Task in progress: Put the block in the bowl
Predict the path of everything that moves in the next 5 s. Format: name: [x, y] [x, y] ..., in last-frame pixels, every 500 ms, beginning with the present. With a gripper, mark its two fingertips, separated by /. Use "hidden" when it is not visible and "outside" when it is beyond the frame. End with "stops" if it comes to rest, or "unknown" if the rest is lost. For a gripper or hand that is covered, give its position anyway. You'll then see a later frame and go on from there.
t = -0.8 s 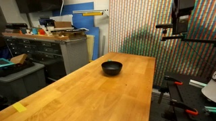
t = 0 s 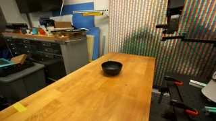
gripper: [170, 34]/[172, 32] [148, 30]/[141, 29] [131, 27]/[121, 26] [120, 32]/[109, 32] [116, 39]/[106, 39] [115, 44]/[106, 45] [116, 50]/[107, 51] [116, 53]/[107, 54] [115, 55]/[106, 56] [114, 57]/[106, 58] [114, 58]/[106, 60]

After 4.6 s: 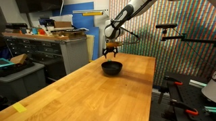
small green block: [110, 61] [110, 61] [110, 61] [110, 60] [109, 57] [107, 54] [107, 56] [107, 58] [113, 62] [114, 65] [115, 67]
gripper: [114, 57]/[106, 58] [114, 59]/[106, 60] [114, 61]/[109, 62] [112, 60]/[109, 61] [111, 57]/[107, 58] [108, 53]/[104, 54] [108, 55]/[104, 56] [109, 57]/[105, 58] [116, 61]/[111, 63] [118, 65]/[113, 67] [118, 65]/[111, 67]

